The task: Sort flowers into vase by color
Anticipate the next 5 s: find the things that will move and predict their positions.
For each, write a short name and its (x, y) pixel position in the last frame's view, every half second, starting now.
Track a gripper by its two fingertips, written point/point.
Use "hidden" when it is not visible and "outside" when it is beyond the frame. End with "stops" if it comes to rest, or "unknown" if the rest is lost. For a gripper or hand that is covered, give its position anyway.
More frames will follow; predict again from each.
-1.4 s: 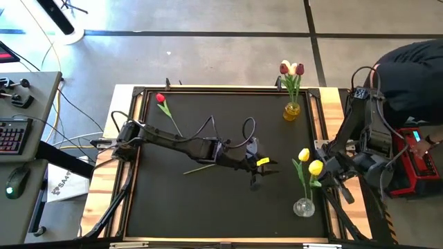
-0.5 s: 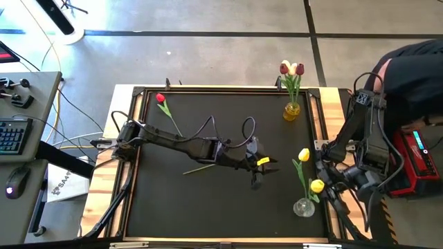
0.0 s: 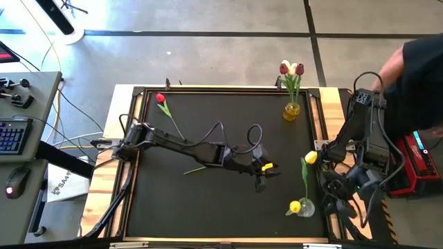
left gripper: (281, 174)/(279, 166) (287, 172)/(286, 165) (293, 170)/(294, 165) (298, 167)/(300, 162) (299, 160)/(300, 156) (303, 164)/(305, 159) (299, 167)/(300, 160) (270, 163)/(271, 156) (234, 163)/(234, 152) (231, 159)/(231, 154) (229, 158)/(229, 154)
right gripper: (321, 204)/(318, 190) (316, 195)/(314, 185) (311, 187)/(309, 179) (307, 180)/(305, 175) (306, 180)/(304, 175) (306, 177)/(304, 172) (307, 177)/(306, 171) (305, 179)/(305, 173) (305, 178)/(304, 173) stops

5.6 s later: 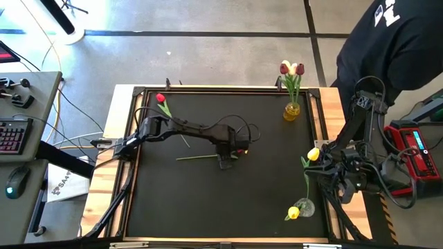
red tulip: (217, 156) (231, 151) (244, 147) (259, 143) (272, 150) (274, 150) (273, 158) (294, 173) (311, 185) (313, 190) (306, 195)
yellow tulip: (295, 211) (295, 211) (295, 211) (295, 211) (295, 211) (295, 211) (295, 211) (299, 215) (313, 223) (329, 230) (329, 230)
left gripper: (228, 156)/(228, 153) (239, 152)/(240, 149) (250, 148)/(252, 146) (262, 146)/(264, 144) (274, 154)/(275, 152) (275, 155)/(276, 152) (274, 162)/(277, 156) (271, 166)/(274, 160) (270, 167)/(272, 160) (270, 167)/(271, 159) (247, 152)/(248, 145)
right gripper: (305, 173)/(304, 168) (303, 168)/(302, 163) (302, 164)/(301, 159) (297, 157)/(297, 151) (281, 159)/(286, 149) (278, 155)/(282, 149) (277, 160)/(279, 157) (296, 176)/(296, 173) (312, 187)/(311, 184) (315, 192)/(314, 189) (315, 194)/(314, 186)

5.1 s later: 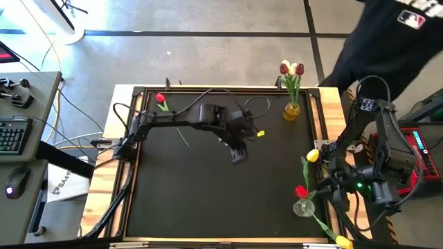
red tulip: (170, 116) (170, 116) (170, 116) (170, 116) (170, 116) (170, 116) (170, 116) (171, 117) (183, 116) (203, 113) (225, 127)
left gripper: (241, 149)/(242, 141) (226, 136)/(227, 129) (213, 130)/(213, 122) (194, 127)/(194, 119) (180, 123)/(181, 115) (170, 117)/(174, 110) (167, 115)/(174, 110) (169, 113)/(174, 111) (183, 115)/(186, 114) (205, 119)/(206, 118) (227, 134)/(227, 132)
right gripper: (315, 194)/(314, 185) (311, 192)/(310, 185) (307, 188)/(307, 181) (302, 184)/(302, 177) (297, 181)/(297, 175) (292, 178)/(292, 173) (291, 178)/(291, 172) (291, 177)/(291, 171) (283, 168)/(285, 161) (270, 155)/(275, 147) (262, 154)/(266, 145)

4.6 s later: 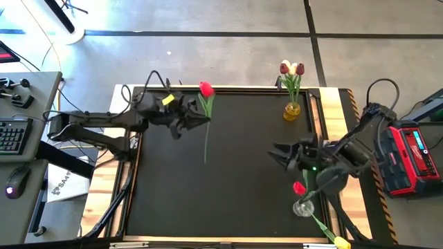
red tulip: (303, 194) (303, 194) (303, 194) (303, 194) (303, 194) (303, 194) (303, 194) (303, 196) (304, 204) (310, 217) (314, 221)
red tulip: (207, 113) (230, 130) (253, 147) (264, 154) (275, 161) (286, 168) (297, 173) (302, 185) (304, 194) (299, 198) (299, 199)
left gripper: (210, 120)/(210, 118) (231, 138)/(231, 135) (252, 155)/(252, 152) (251, 158)/(252, 154) (250, 161)/(251, 156) (249, 163)/(251, 158) (250, 163)/(252, 158) (250, 163)/(251, 158) (251, 159)/(251, 153) (252, 150)/(251, 145) (246, 140)/(245, 135)
right gripper: (268, 153)/(273, 144) (260, 155)/(265, 145) (252, 156)/(257, 146) (262, 161)/(265, 153) (272, 165)/(274, 160) (282, 168)/(283, 166) (294, 172)/(295, 169) (304, 186)/(304, 183) (309, 196)/(308, 191) (309, 198)/(309, 186) (296, 178)/(296, 167)

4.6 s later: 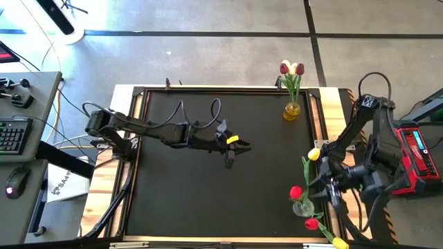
red tulip: (311, 219) (314, 221) (317, 223) stops
left gripper: (252, 149)/(251, 144) (244, 138)/(243, 133) (237, 127)/(236, 122) (229, 116)/(228, 111) (220, 118)/(219, 114) (210, 120)/(210, 117) (204, 122)/(204, 121) (197, 127)/(197, 125) (186, 128)/(186, 126) (179, 129)/(179, 128) (175, 132)/(175, 130)
right gripper: (309, 198)/(309, 185) (293, 173)/(293, 163) (277, 148)/(277, 141) (261, 122)/(262, 120) (261, 118)/(261, 115) (260, 113)/(261, 110) (263, 114)/(264, 112) (272, 119)/(272, 117) (281, 123)/(281, 121) (283, 126)/(283, 124) (283, 128)/(283, 127)

